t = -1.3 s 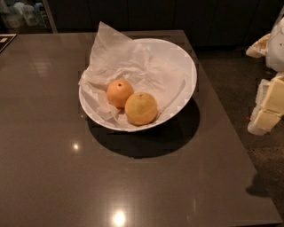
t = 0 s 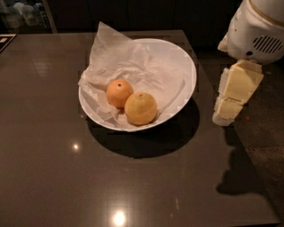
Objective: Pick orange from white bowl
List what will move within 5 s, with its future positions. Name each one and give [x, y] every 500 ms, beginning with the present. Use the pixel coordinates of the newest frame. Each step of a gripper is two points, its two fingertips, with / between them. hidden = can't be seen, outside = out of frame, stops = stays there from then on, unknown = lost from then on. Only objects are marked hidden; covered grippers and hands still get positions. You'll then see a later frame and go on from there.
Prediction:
robot gripper: [221, 122]/[219, 49] [193, 126]/[195, 51] [161, 126]/[166, 53] [146, 121]/[152, 56] [139, 118]/[146, 62] [139, 118]/[148, 68] [139, 117]/[150, 73] [140, 115]/[152, 78] [141, 115]/[154, 82] [138, 119]/[151, 87] [135, 123]/[148, 92]

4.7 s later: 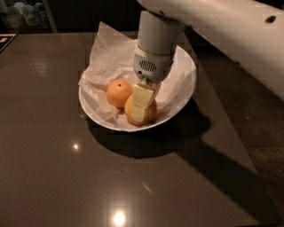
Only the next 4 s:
large yellowish orange: [141, 109] [138, 110] [137, 111] [137, 110] [136, 106] [134, 103] [133, 100] [131, 96] [130, 95]
robot gripper: [137, 120]/[150, 88] [134, 124]/[147, 93] [134, 124]/[145, 98] [134, 122]/[143, 98] [135, 119]/[141, 95] [134, 117]/[139, 91] [133, 115]/[137, 88] [132, 115]/[135, 81] [132, 117]/[134, 77]

